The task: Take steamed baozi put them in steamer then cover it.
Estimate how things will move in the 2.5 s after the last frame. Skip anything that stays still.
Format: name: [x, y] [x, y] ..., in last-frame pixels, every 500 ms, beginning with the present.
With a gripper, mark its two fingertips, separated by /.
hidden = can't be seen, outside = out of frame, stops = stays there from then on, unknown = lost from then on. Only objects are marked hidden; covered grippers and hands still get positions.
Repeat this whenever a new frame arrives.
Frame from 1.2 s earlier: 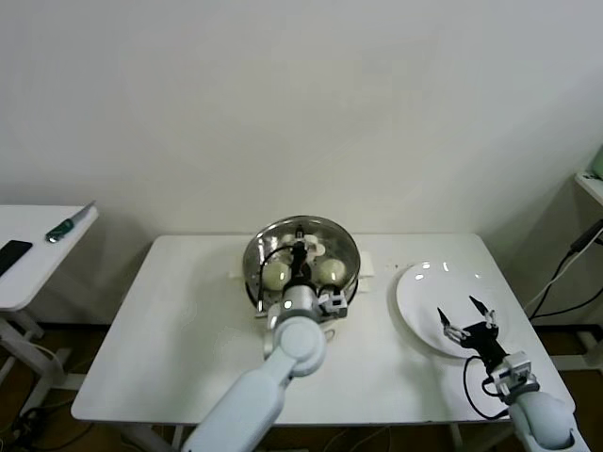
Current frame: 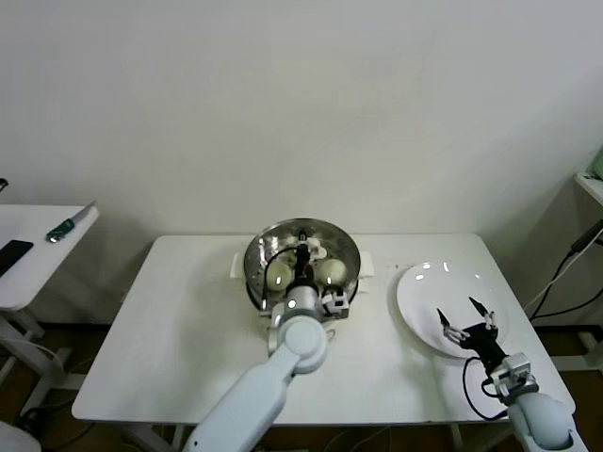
black device with cable: [1, 185] [3, 194] [6, 204] stops
robot's left gripper: [303, 229]/[304, 232] [300, 224]/[301, 237] [284, 221]/[290, 249] [238, 228]/[257, 256] [174, 265]/[212, 281] [172, 277]/[213, 282]

